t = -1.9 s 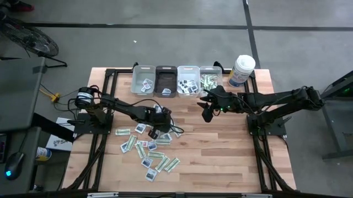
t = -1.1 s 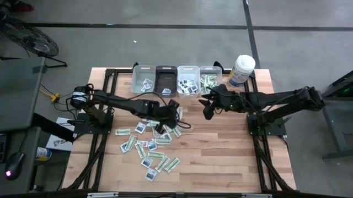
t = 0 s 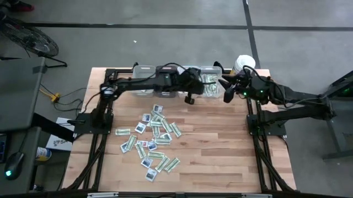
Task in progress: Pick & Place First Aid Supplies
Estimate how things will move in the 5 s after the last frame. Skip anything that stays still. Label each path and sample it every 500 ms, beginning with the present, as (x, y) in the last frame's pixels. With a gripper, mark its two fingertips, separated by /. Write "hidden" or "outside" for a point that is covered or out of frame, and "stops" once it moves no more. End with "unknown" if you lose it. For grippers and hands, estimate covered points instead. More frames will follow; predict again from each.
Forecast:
green and white wrapped bandage: (207, 83) (213, 84) (214, 84) (213, 88) (212, 91) (212, 93) (208, 92) (203, 87) (203, 84) (206, 84) (208, 85)
robot's left gripper: (203, 86)/(203, 86) (207, 90)/(207, 90) (206, 87)/(206, 87) (210, 95)/(210, 95) (209, 97)/(209, 97) (209, 100)/(209, 100) (205, 96)/(203, 99) (190, 87)/(188, 93) (189, 86)/(187, 91) (191, 92)/(189, 97) (162, 79)/(163, 85)
robot's right gripper: (218, 80)/(221, 77) (223, 78)/(226, 75) (224, 80)/(227, 76) (224, 94)/(225, 88) (218, 96)/(218, 91) (214, 97)/(214, 93) (215, 95)/(215, 95) (214, 90)/(214, 90) (212, 85)/(212, 85) (212, 83)/(212, 83) (214, 82)/(214, 82)

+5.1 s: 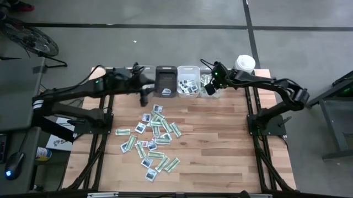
robot's left gripper: (157, 82)/(158, 87) (147, 88)/(148, 93) (147, 93)/(148, 98) (145, 101)/(146, 105) (149, 106)/(151, 109) (150, 107)/(153, 110) (152, 107)/(155, 109) (152, 108)/(155, 109) (154, 108)/(158, 109) stops
robot's right gripper: (214, 83)/(214, 83) (212, 85)/(213, 85) (206, 86)/(210, 84) (204, 84)/(207, 82) (211, 86)/(214, 83) (215, 87)/(217, 83) (214, 89)/(217, 85) (214, 89)/(216, 85) (214, 90)/(216, 86) stops

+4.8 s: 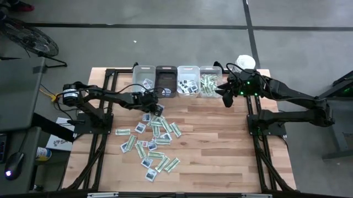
square white and black packet: (159, 108) (168, 105) (176, 102) (185, 100) (190, 86) (191, 86) (191, 87) (191, 85) (190, 83) (187, 83) (184, 85)
robot's left gripper: (155, 108)/(157, 109) (157, 108)/(157, 108) (166, 106)/(166, 106) (181, 95)/(181, 95) (187, 82)/(187, 82) (187, 84)/(187, 84) (188, 86)/(188, 86) (182, 81)/(182, 86) (162, 71)/(162, 78) (155, 83)/(155, 90) (147, 85)/(148, 91)
robot's right gripper: (215, 91)/(217, 88) (216, 93)/(218, 89) (216, 94)/(218, 90) (216, 94)/(218, 90) (200, 90)/(201, 86) (192, 91)/(194, 86) (191, 89)/(191, 89) (192, 86)/(192, 86) (192, 84)/(192, 84) (188, 82)/(188, 82) (187, 78)/(187, 78)

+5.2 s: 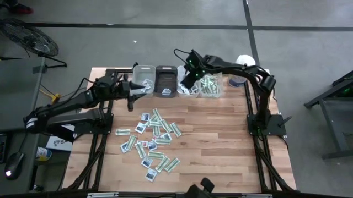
square white and blue packet: (145, 117) (145, 117) (145, 117) (145, 117) (145, 117) (146, 117) (148, 117) (149, 116) (150, 111) (153, 100) (156, 90)
robot's left gripper: (145, 87)/(146, 93) (145, 91)/(146, 97) (142, 99)/(143, 104) (139, 106)/(139, 112) (141, 111)/(141, 116) (143, 113)/(143, 118) (143, 116)/(144, 121) (143, 117)/(144, 118) (148, 118)/(148, 118) (158, 98)/(158, 98) (156, 89)/(156, 89)
robot's right gripper: (188, 80)/(188, 80) (188, 83)/(190, 82) (193, 81)/(195, 78) (202, 71)/(205, 67) (209, 68)/(211, 64) (210, 72)/(211, 68) (211, 75)/(212, 71) (211, 76)/(212, 72) (207, 78)/(207, 74) (200, 73)/(200, 69) (200, 73)/(200, 69)

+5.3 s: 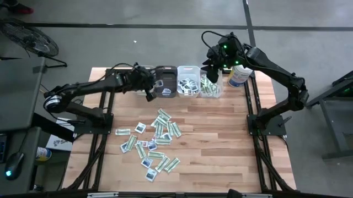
robot's left gripper: (156, 83)/(156, 83) (161, 80)/(161, 80) (162, 81)/(162, 81) (162, 80)/(162, 83) (145, 103)/(145, 106) (138, 119)/(137, 122) (139, 125)/(137, 129) (139, 122)/(136, 128) (140, 123)/(137, 128) (139, 125)/(139, 125) (140, 125)/(140, 125)

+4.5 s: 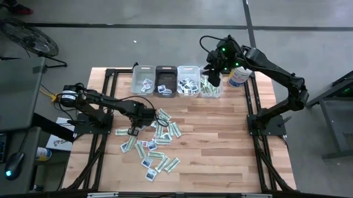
square white and black packet: (141, 126) (142, 125) (143, 128) (142, 128) (142, 127) (144, 123) (154, 109) (164, 97) (168, 92) stops
robot's left gripper: (139, 125)/(139, 125) (140, 125)/(140, 125) (141, 123)/(140, 126) (138, 124)/(138, 129) (136, 127)/(136, 128) (138, 127)/(138, 127) (151, 116)/(151, 116) (162, 94)/(162, 94) (168, 87)/(168, 87) stops
robot's right gripper: (203, 74)/(204, 70) (202, 75)/(203, 71) (203, 76)/(204, 72) (204, 76)/(205, 72) (204, 76)/(205, 72) (204, 76)/(205, 72) (196, 85)/(196, 81) (183, 97)/(182, 93) (179, 94)/(180, 89) (175, 95)/(176, 86) (170, 93)/(170, 85)

